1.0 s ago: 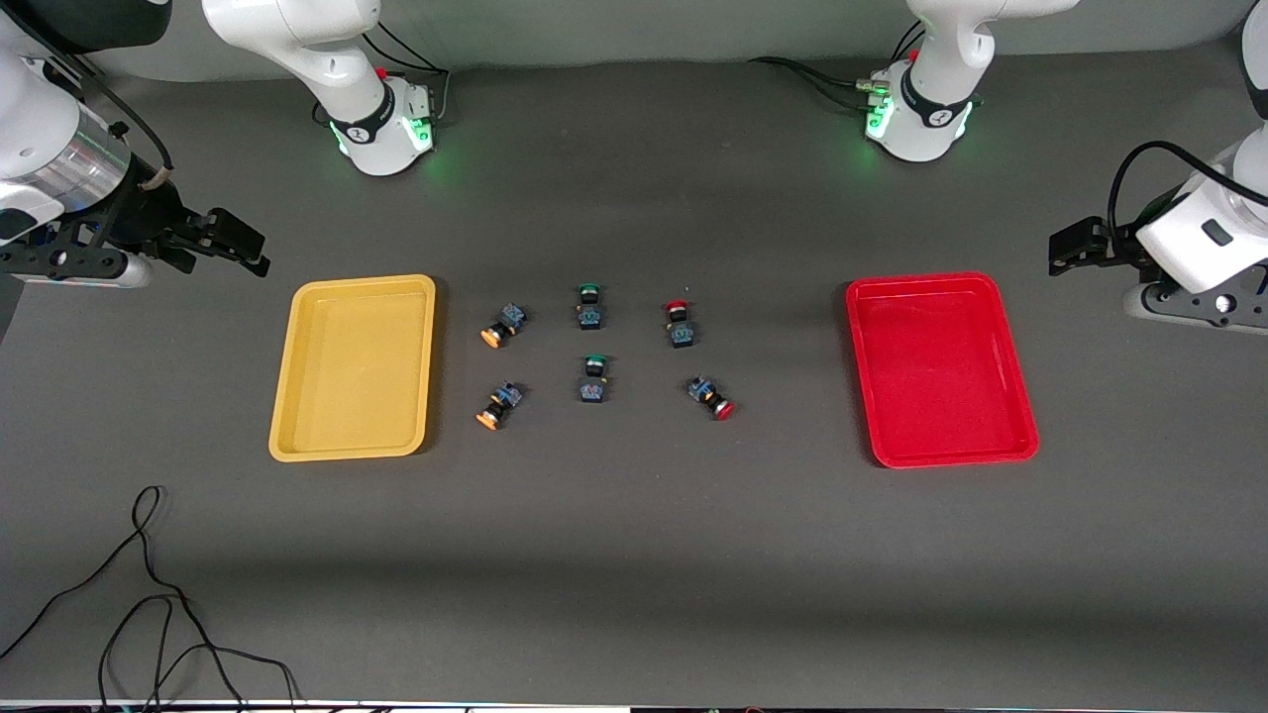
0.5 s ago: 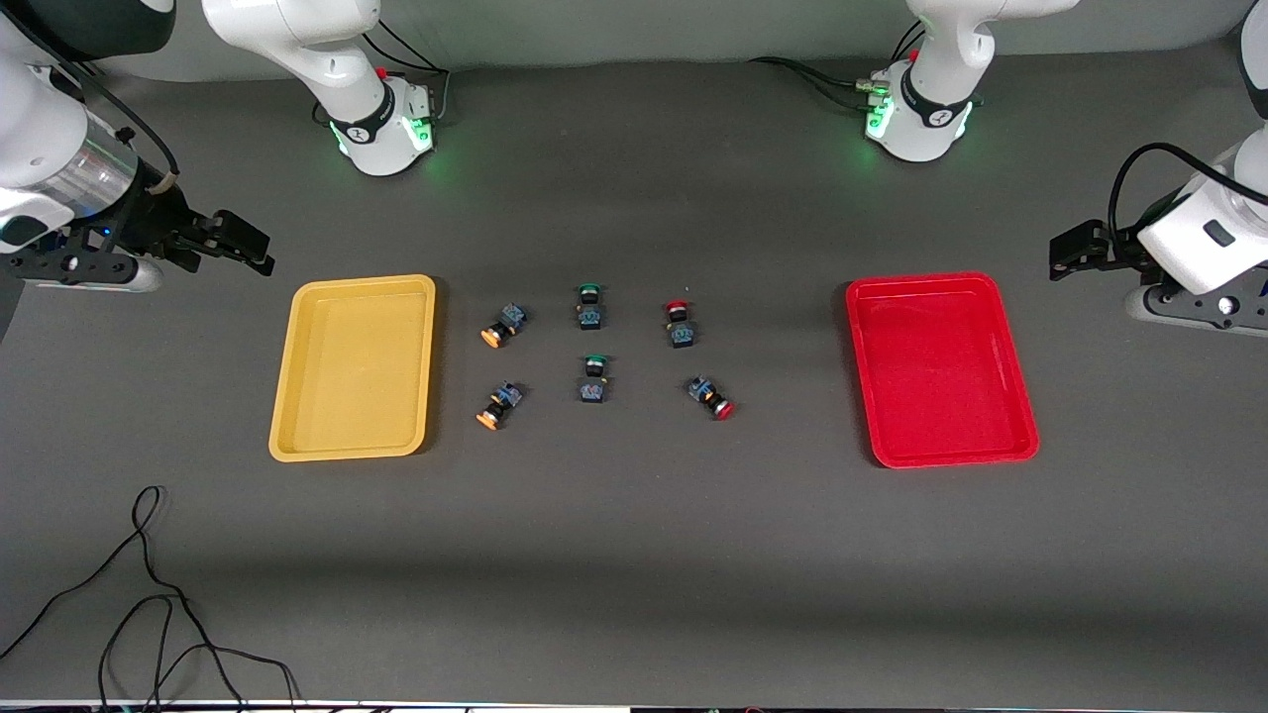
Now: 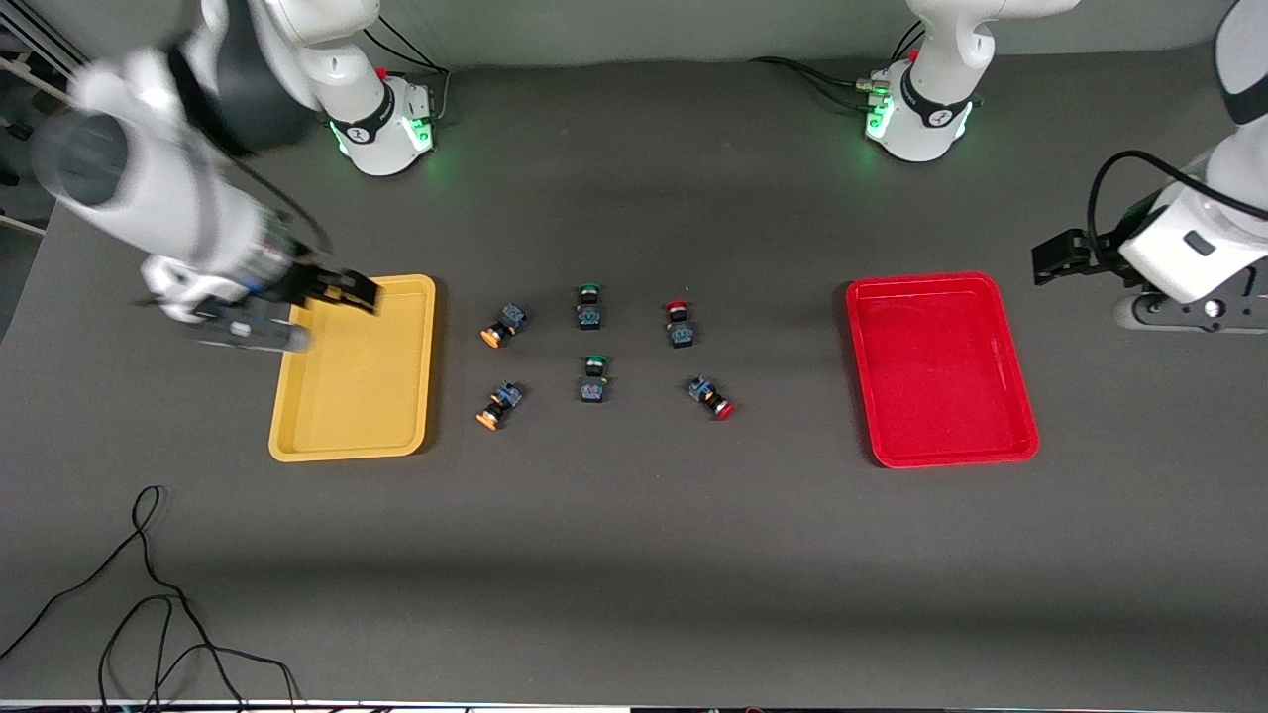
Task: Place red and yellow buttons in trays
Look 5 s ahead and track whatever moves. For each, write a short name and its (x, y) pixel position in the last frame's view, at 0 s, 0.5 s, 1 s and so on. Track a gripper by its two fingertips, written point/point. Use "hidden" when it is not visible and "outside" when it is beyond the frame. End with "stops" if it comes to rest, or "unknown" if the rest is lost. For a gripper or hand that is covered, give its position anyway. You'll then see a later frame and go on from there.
yellow push button: (503, 327) (503, 327) (503, 327) (503, 327) (501, 328) (493, 330) (414, 323) (337, 327) hidden hidden hidden
red push button: (680, 325) (680, 325) (680, 325) (680, 325) hidden hidden hidden hidden hidden hidden (907, 358)
robot's left gripper: (1038, 278)/(1121, 279) (897, 284)/(971, 282) (724, 260)/(791, 258) (670, 283)/(731, 282) (664, 326)/(716, 324) (669, 337)/(715, 333) (671, 336)/(707, 331) (675, 336)/(696, 333) (755, 331)/(780, 329) (911, 350)/(935, 350) (902, 365)/(941, 369)
robot's right gripper: (314, 303)/(376, 309) (454, 317)/(502, 335) (491, 305)/(534, 326) (486, 311)/(527, 333) (484, 319)/(517, 337) (490, 327)/(507, 337) (410, 328)/(429, 338) (337, 330)/(354, 340) (349, 336)/(366, 346) (328, 334)/(367, 357) (411, 351)/(453, 378)

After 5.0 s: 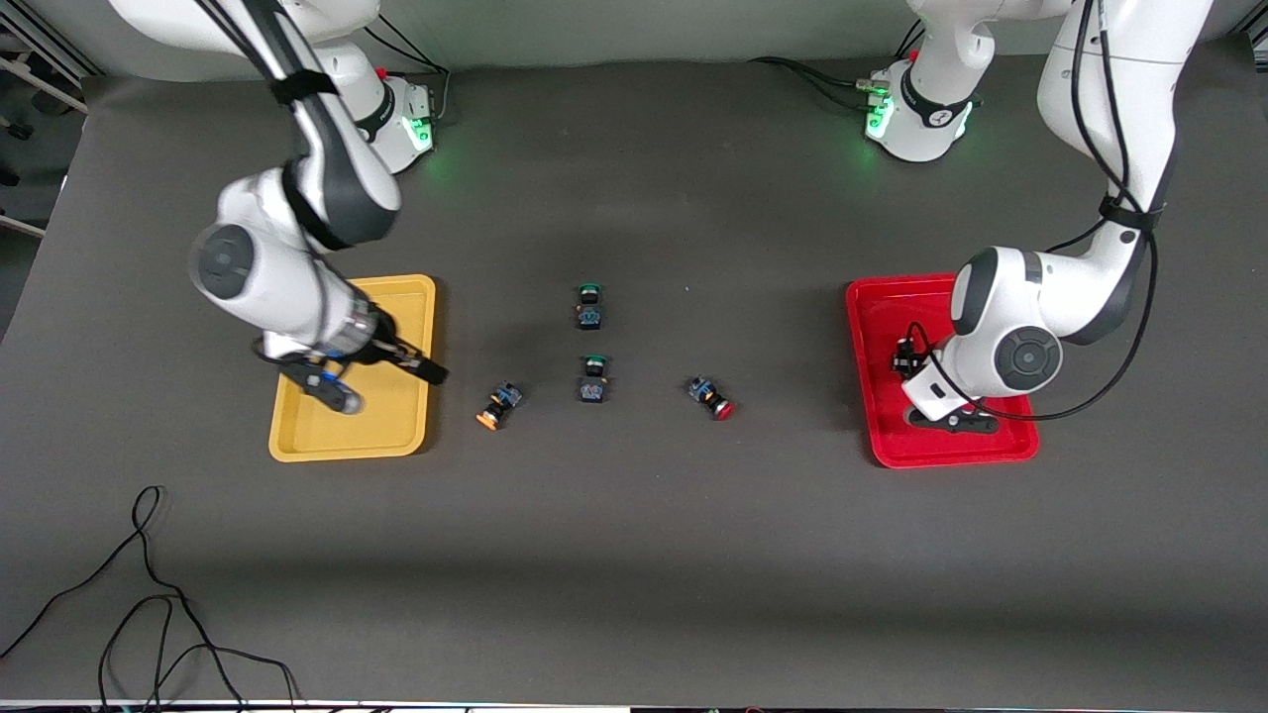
yellow push button: (499, 406) (499, 406) (499, 406) (443, 401) (382, 396) (368, 395) stops
red push button: (711, 398) (711, 398) (711, 398) hidden hidden hidden hidden (971, 382) (955, 372) stops
robot's left gripper: (901, 366)/(936, 369) (918, 375)/(978, 379) (780, 389)/(835, 372) (692, 400)/(733, 367) (691, 408)/(724, 377) (701, 402)/(714, 390) (793, 398)/(811, 388) (949, 385)/(969, 382) (953, 370)/(972, 370) (982, 360)/(1042, 360) (1055, 317)/(1132, 322)
robot's right gripper: (399, 350)/(441, 377) (467, 377)/(505, 405) (484, 388)/(517, 412) (495, 399)/(508, 408) (403, 389)/(418, 398) (353, 392)/(367, 399) (358, 390)/(381, 403) (324, 389)/(367, 412) (223, 346)/(280, 364) (154, 313)/(219, 321) (170, 308)/(236, 315)

